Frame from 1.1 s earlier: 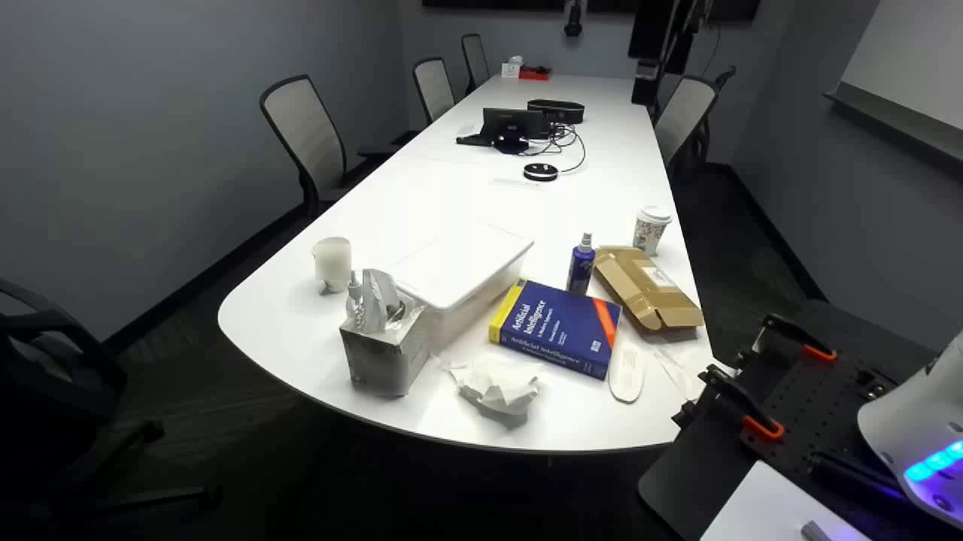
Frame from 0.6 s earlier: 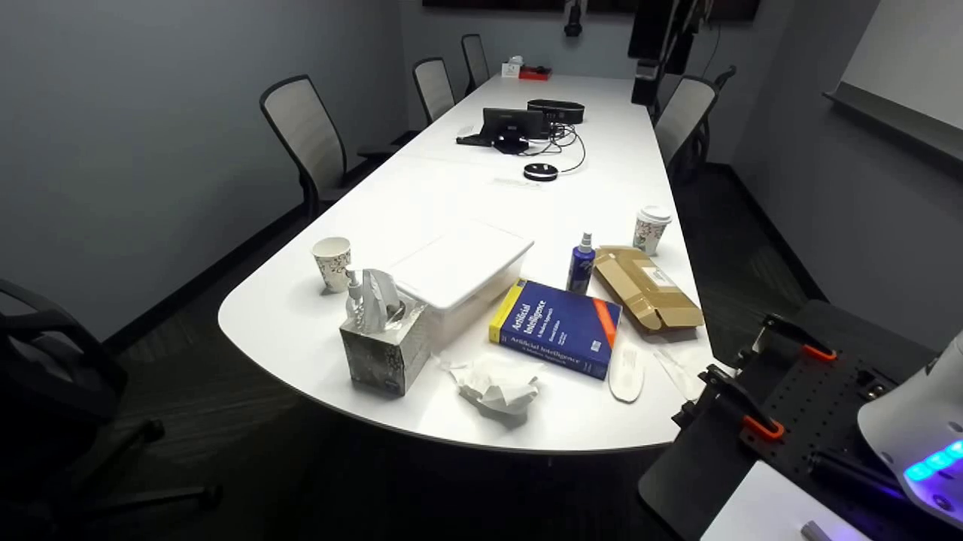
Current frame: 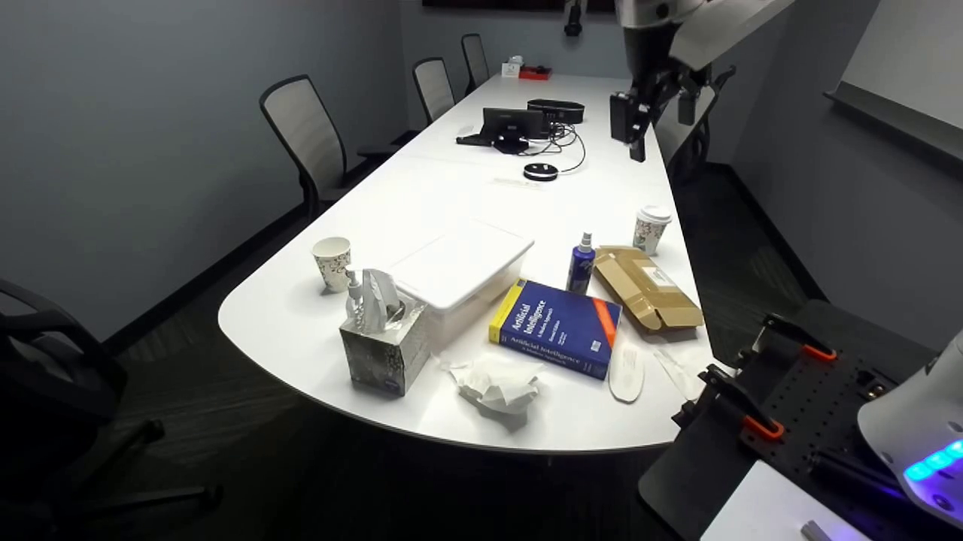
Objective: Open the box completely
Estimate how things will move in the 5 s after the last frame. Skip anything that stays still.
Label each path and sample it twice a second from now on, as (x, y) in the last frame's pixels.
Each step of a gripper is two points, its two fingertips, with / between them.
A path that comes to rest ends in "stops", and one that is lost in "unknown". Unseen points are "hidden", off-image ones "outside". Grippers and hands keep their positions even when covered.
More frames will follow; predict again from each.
gripper: (681, 124)/(638, 157) (684, 206)/(639, 236) (676, 257)/(635, 282) (673, 270)/(635, 293) (655, 287)/(620, 311) (662, 288)/(628, 311) (659, 297)/(635, 315) (643, 294)/(639, 298) (633, 271)/(632, 272) (649, 258)/(647, 258) (664, 257)/(663, 257)

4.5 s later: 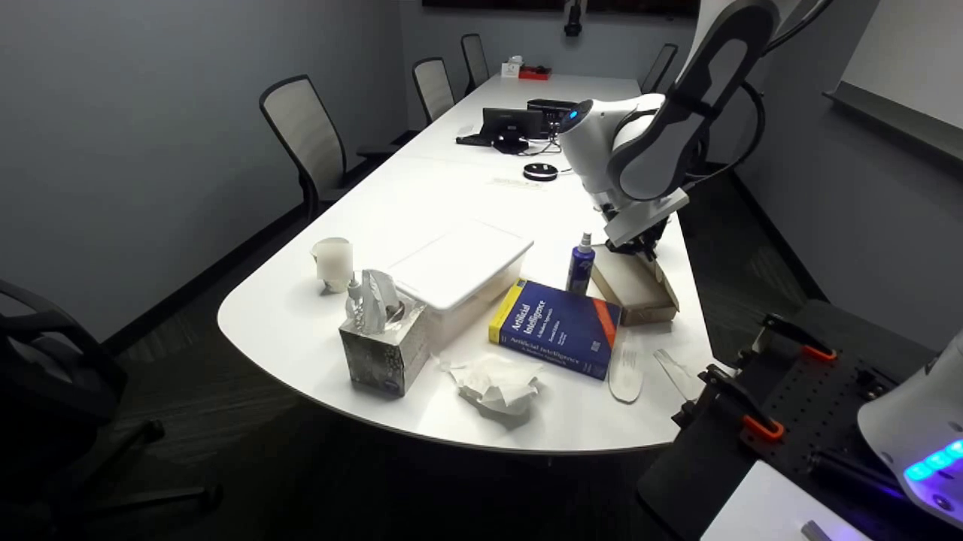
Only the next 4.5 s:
brown cardboard box: (635, 280) (638, 275) (641, 270) (638, 268) (638, 269) (642, 273) (650, 275) (652, 287) (645, 304) (645, 304)
gripper: (650, 257)/(649, 258) (664, 257)/(663, 257) (673, 250)/(671, 251) (669, 247)/(667, 248) (670, 249)/(668, 249) (677, 246)/(675, 247) (683, 237)/(682, 238) (688, 243)/(684, 247) (696, 232)/(673, 254) (687, 209)/(651, 234)

